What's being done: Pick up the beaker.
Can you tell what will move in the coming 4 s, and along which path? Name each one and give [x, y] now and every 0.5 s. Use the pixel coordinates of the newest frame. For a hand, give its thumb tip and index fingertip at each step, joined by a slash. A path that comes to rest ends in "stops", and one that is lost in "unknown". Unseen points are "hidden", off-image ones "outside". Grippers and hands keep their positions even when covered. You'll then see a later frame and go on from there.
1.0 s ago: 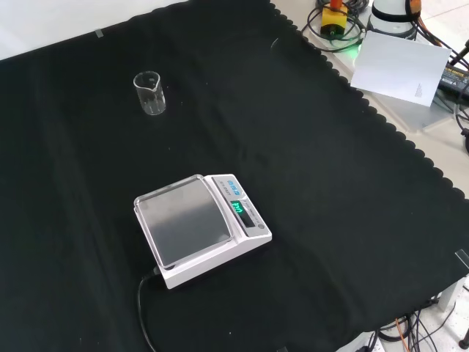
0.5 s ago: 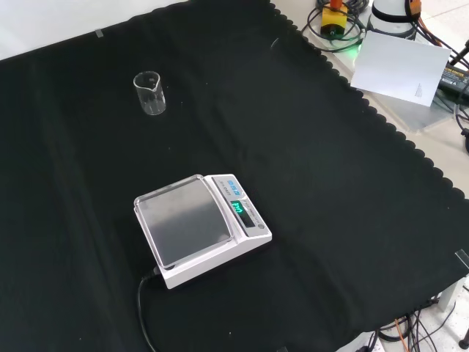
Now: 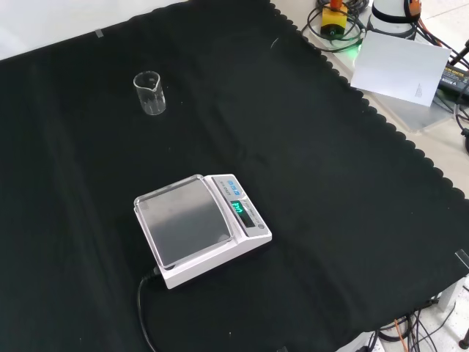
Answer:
white robot hand: outside [234, 4]/[183, 0] [216, 24]/[164, 12] [198, 43]/[144, 25] [182, 64]/[127, 42] [172, 83]/[117, 64] [166, 92]/[111, 76] [166, 97]/[122, 83] [166, 102]/[133, 91]

